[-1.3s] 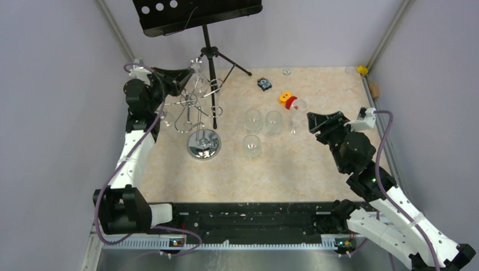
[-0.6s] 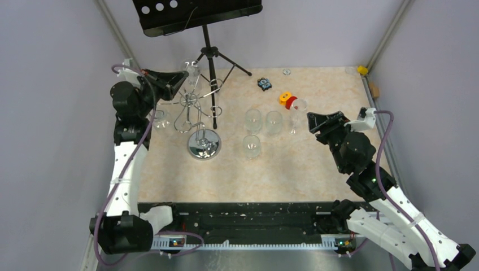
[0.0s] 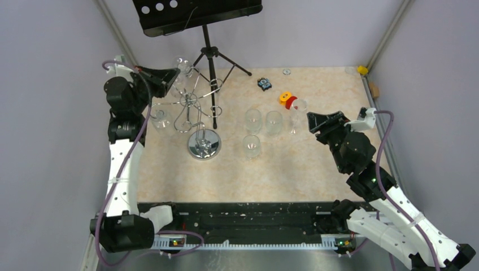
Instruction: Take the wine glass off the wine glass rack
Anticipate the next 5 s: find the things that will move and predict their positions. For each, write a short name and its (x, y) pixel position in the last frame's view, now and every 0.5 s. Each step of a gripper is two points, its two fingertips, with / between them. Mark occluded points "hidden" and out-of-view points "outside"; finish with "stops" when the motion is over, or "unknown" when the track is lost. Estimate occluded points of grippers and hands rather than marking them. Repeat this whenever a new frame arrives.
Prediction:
tall clear wine glass: (180, 78) (203, 74) (226, 69) (249, 65) (259, 93) (261, 110) (261, 111) (267, 104) (280, 97) (282, 92) (278, 91)
robot's left gripper: (178, 68)/(178, 68) (181, 56)/(181, 56) (196, 50)/(196, 50) (237, 64)/(237, 64) (253, 94)/(253, 94) (253, 109)/(253, 109) (253, 109)/(253, 109) (254, 106)/(253, 104) (252, 103)/(252, 96) (253, 100)/(250, 94) (256, 97)/(248, 92)
robot's right gripper: (310, 113)/(317, 118) (310, 113)/(317, 118) (307, 111)/(316, 117) (293, 112)/(305, 109) (271, 123)/(279, 106) (262, 119)/(266, 107) (259, 113)/(261, 107) (262, 105)/(262, 105) (290, 83)/(290, 82) (312, 71)/(312, 71) (303, 71)/(303, 71)

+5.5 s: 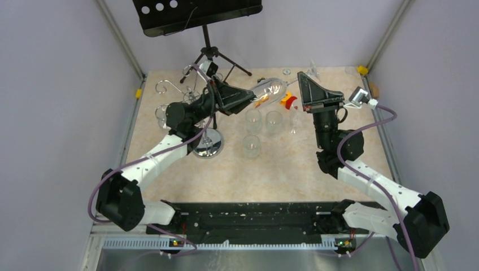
tall clear wine glass: (273, 89) (272, 89) (270, 88) (268, 88) (266, 95) (267, 115) (273, 132) (276, 139) stops
robot's left gripper: (256, 95)/(252, 92) (255, 95)/(255, 94) (252, 94)/(252, 94) (254, 92)/(254, 92) (256, 96)/(256, 96) (276, 128)/(277, 128) (281, 144)/(281, 144) (281, 147)/(281, 147) (280, 146)/(283, 149) (276, 134)/(287, 143) (251, 99)/(270, 110)
robot's right gripper: (301, 72)/(301, 72) (300, 74)/(300, 74) (292, 79)/(292, 77) (288, 90)/(291, 83) (293, 107)/(302, 102) (313, 109)/(327, 107) (328, 109)/(343, 109) (329, 108)/(344, 109) (328, 109)/(343, 110) (328, 109)/(343, 111) (335, 109)/(349, 111)

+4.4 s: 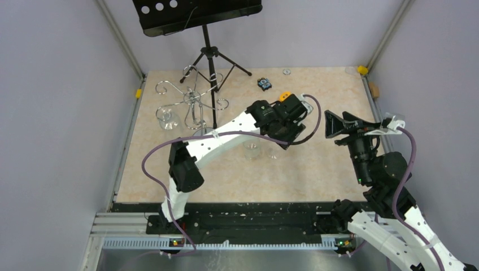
robot's left gripper: (277, 136)/(286, 145) (258, 103)/(275, 113) (190, 84)/(213, 85) (157, 89)/(176, 81) (152, 99)/(157, 89) (149, 110)/(155, 101) (154, 115)/(157, 109) (157, 114)/(160, 108) (160, 113)/(163, 107) (164, 109)/(164, 109) (158, 108)/(158, 108)

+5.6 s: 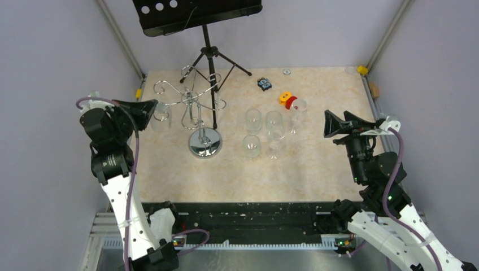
short-stemmed clear wine glass: (161, 117) (165, 115) (169, 116) (172, 118) (175, 124) (172, 124) (168, 115) (175, 95) (219, 94) (239, 97) (252, 100)
robot's left gripper: (155, 100)/(155, 100) (159, 97)/(159, 97) (168, 99)/(168, 99) (169, 103)/(169, 103) (172, 107)/(172, 107) (168, 107)/(168, 107) (161, 100)/(161, 100) (163, 83)/(163, 83) (206, 82)/(206, 82) (226, 85)/(226, 85) (235, 89)/(235, 89)
robot's right gripper: (328, 109)/(343, 110) (328, 109)/(343, 110) (327, 109)/(343, 110) (327, 109)/(343, 110) (326, 110)/(342, 111) (319, 112)/(336, 113) (312, 107)/(328, 106) (280, 112)/(290, 105) (274, 109)/(275, 102) (272, 110)/(267, 104) (274, 112)/(269, 108)

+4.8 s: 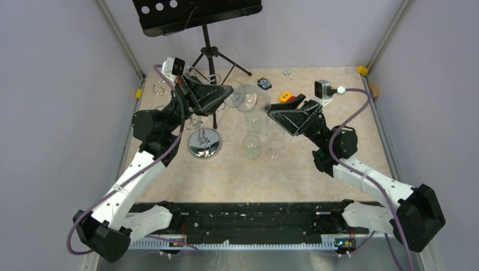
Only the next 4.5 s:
short-stemmed clear wine glass: (249, 99) (255, 101) (263, 98) (286, 93) (308, 117) (305, 135) (301, 145) stops
robot's left gripper: (231, 87)/(231, 87) (238, 90)/(238, 90) (238, 90)/(229, 85) (216, 89)/(224, 83) (198, 94)/(214, 90) (173, 96)/(194, 92) (168, 100)/(190, 98) (164, 101)/(187, 99) (157, 102)/(181, 101) (137, 110)/(162, 107)
robot's right gripper: (270, 112)/(265, 107) (273, 110)/(269, 108) (271, 110)/(271, 110) (288, 95)/(288, 95) (310, 122)/(310, 122) (297, 137)/(298, 137) (296, 148)/(296, 148) (292, 149)/(298, 148) (293, 131)/(301, 130) (336, 99)/(356, 98)

